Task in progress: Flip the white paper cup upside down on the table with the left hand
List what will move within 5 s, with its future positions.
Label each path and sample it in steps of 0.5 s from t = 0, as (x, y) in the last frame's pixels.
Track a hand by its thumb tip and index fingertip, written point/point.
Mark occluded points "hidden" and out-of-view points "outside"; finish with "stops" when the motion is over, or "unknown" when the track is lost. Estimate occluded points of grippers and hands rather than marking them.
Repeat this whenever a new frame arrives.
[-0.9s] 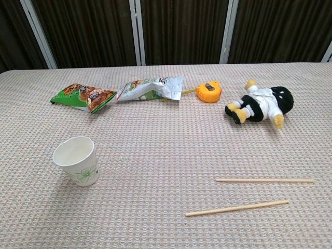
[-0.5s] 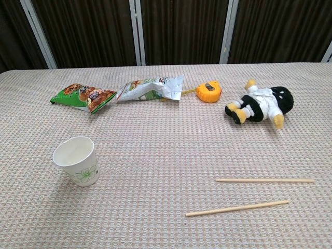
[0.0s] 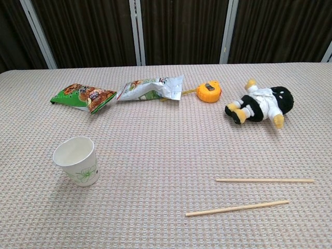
white paper cup: (78, 161) (78, 161) (80, 160) (88, 156) (74, 152) (68, 150) (67, 150) (76, 148) (95, 144) (85, 150) (81, 153)
left robot hand: outside (31, 169)/(70, 109) (68, 171)/(99, 128) (83, 160)/(93, 139) (66, 163)/(83, 123) (58, 165)/(81, 124) (67, 166)/(84, 137) (85, 160)/(92, 138) (104, 152)/(106, 129) (83, 160)/(89, 129) (51, 155)/(62, 104)

